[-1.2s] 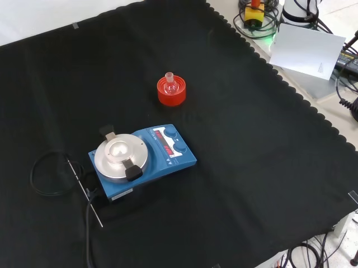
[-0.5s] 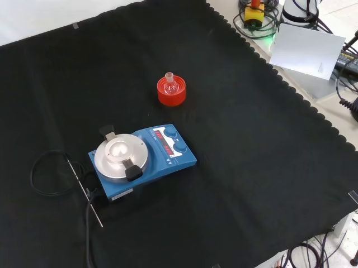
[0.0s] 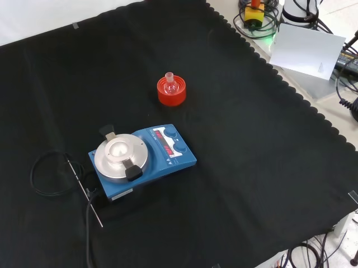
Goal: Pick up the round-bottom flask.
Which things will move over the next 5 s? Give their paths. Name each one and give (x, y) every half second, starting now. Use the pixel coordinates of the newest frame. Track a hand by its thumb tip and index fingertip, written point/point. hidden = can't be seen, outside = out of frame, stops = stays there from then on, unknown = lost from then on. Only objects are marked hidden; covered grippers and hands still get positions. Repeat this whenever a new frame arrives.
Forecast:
five-fingered robot hand: outside outside (176, 19)/(142, 7) (178, 37)/(143, 26) (179, 54)/(146, 45) (179, 63)/(149, 55) (179, 71)/(152, 65) (180, 77)/(152, 71) (179, 80)/(151, 75) (177, 81)/(153, 77) (177, 82)/(158, 78)

